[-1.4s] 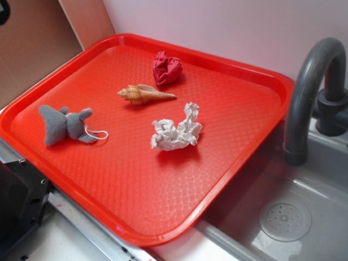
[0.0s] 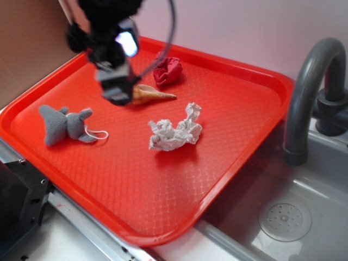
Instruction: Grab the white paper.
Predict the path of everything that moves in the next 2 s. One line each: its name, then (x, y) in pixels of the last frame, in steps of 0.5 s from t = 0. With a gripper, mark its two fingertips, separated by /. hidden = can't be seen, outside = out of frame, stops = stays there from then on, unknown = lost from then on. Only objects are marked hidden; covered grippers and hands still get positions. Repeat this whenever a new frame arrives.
crumpled white paper: (176, 131) (176, 132) (177, 132) (178, 133) (169, 103)
robot's right gripper: (133, 50)/(131, 83) (161, 88)/(165, 123) (165, 123)/(168, 157) (171, 130)/(173, 157) (160, 122)/(164, 135)

